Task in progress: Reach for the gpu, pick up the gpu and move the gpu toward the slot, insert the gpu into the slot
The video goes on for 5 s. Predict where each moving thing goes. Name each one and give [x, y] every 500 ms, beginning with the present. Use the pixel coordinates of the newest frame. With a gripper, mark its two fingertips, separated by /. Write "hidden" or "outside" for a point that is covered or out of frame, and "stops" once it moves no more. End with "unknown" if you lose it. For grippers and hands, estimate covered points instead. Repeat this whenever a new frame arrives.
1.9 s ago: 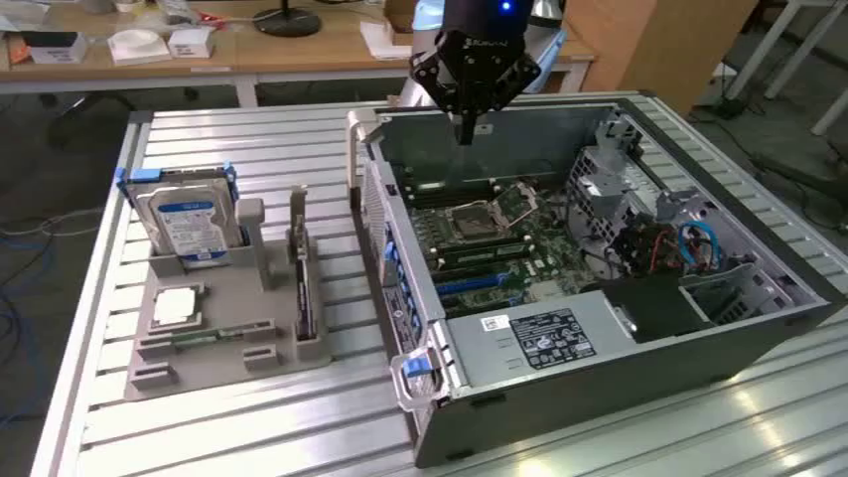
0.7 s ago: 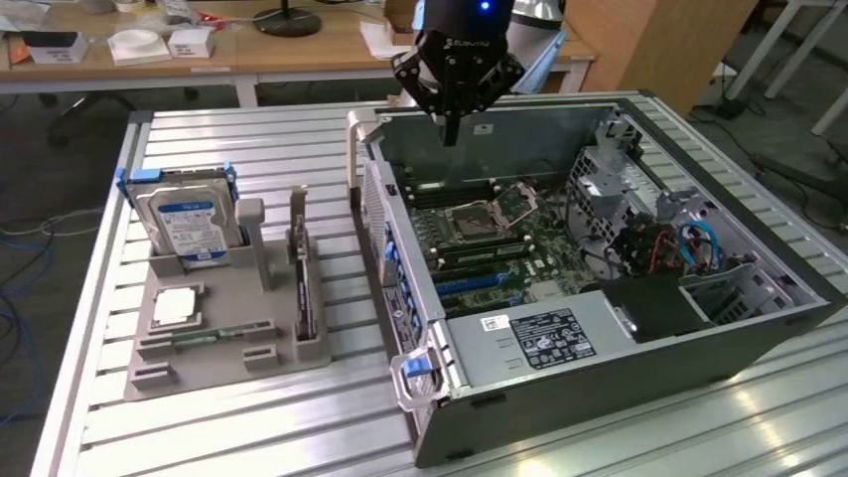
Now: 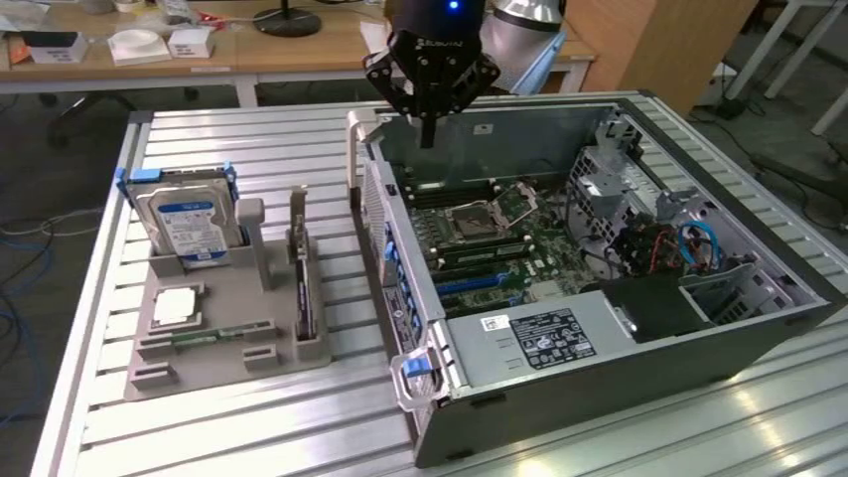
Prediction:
gripper: [425, 144]/[425, 144] [405, 146]/[405, 146] [384, 148]/[384, 148] [363, 150]/[362, 150] [340, 153]/[340, 153] [318, 155]/[318, 155] [294, 157]/[294, 157] [276, 159]/[276, 159] stops

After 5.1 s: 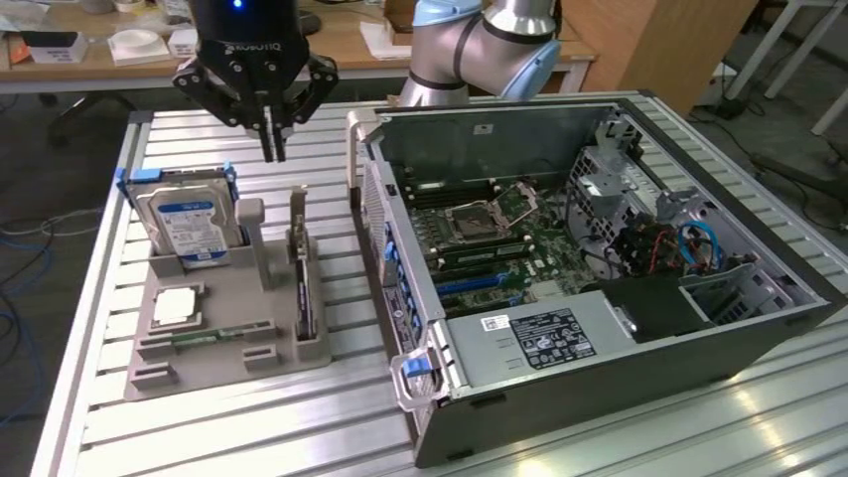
gripper: [276, 159]/[276, 159] [286, 158]/[265, 160] [293, 157]/[259, 159] [293, 157]/[258, 159] [293, 157]/[258, 160] [293, 159]/[258, 162] [293, 165]/[260, 169] [295, 176]/[261, 180] [298, 190]/[264, 195] [304, 198]/[270, 202] [305, 206]/[272, 210]

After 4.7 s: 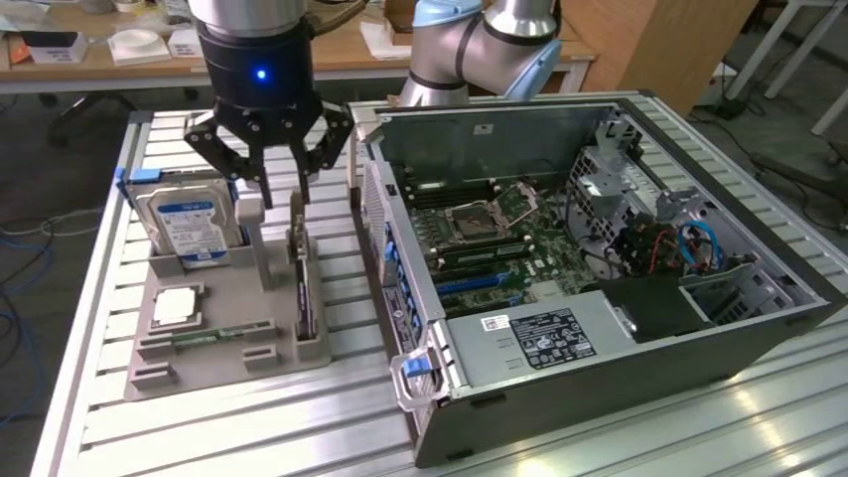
gripper: [304, 201]/[271, 205] [305, 209]/[272, 213] [307, 223]/[274, 228] [312, 230]/[280, 235] [315, 237]/[283, 242] [316, 244]/[284, 249] [316, 252]/[285, 257] [317, 259]/[287, 264] [318, 266]/[288, 271] [319, 273]/[289, 278] [320, 279]/[290, 285]

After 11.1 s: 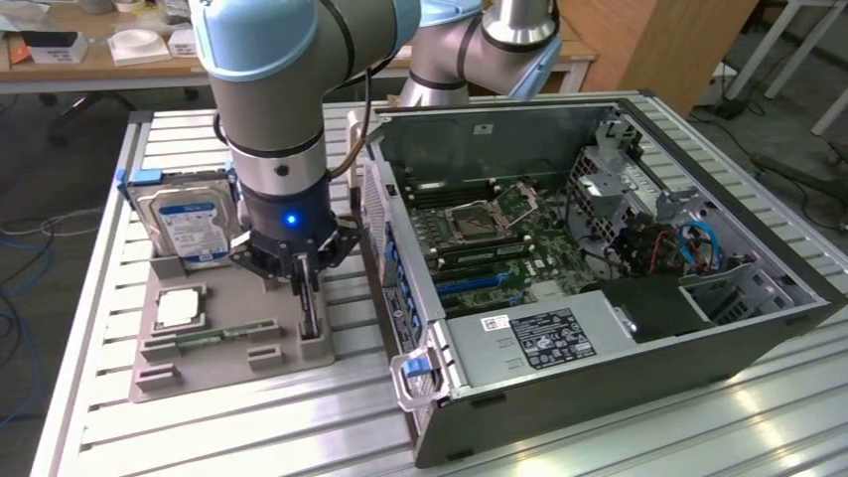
graphics card (GPU): [306, 280] [306, 280] [306, 280] [306, 280] [305, 273] [304, 266] [302, 256] [301, 242] [298, 228] [296, 211] [293, 193]
gripper: [313, 288]/[299, 291] [313, 288]/[299, 291] [313, 288]/[299, 291] [313, 288]/[299, 290] [312, 283]/[298, 286] [311, 274]/[297, 277] [310, 261]/[295, 264] [309, 248]/[293, 250] [307, 233]/[291, 236] [305, 218]/[288, 220] [303, 201]/[286, 203]

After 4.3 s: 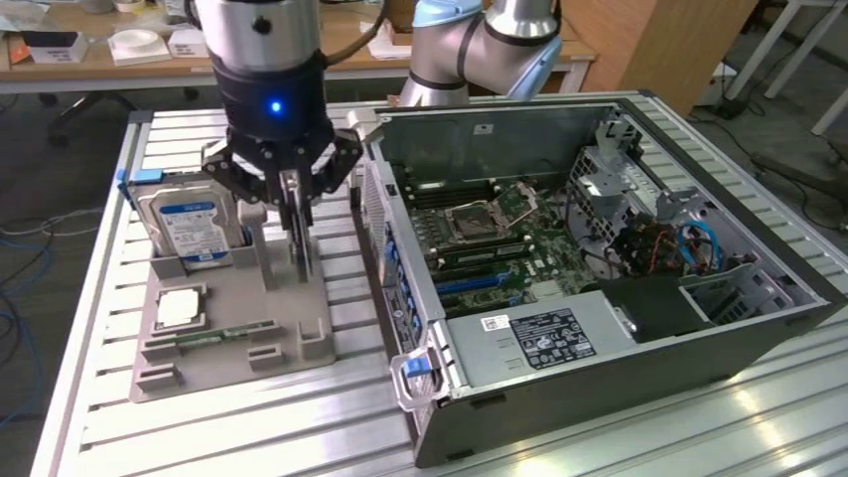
graphics card (GPU): [297, 217] [294, 200] [291, 183] [289, 166] [307, 153] [325, 147] [344, 144] [361, 144] [378, 144] [394, 144] [411, 143]
gripper: [306, 224]/[289, 226] [304, 208]/[287, 210] [302, 190]/[284, 192] [300, 171]/[281, 174] [313, 161]/[295, 163] [332, 154]/[314, 156] [349, 151]/[331, 152] [365, 148]/[347, 150] [379, 147]/[362, 149] [395, 149]/[378, 150] [412, 149]/[395, 151]

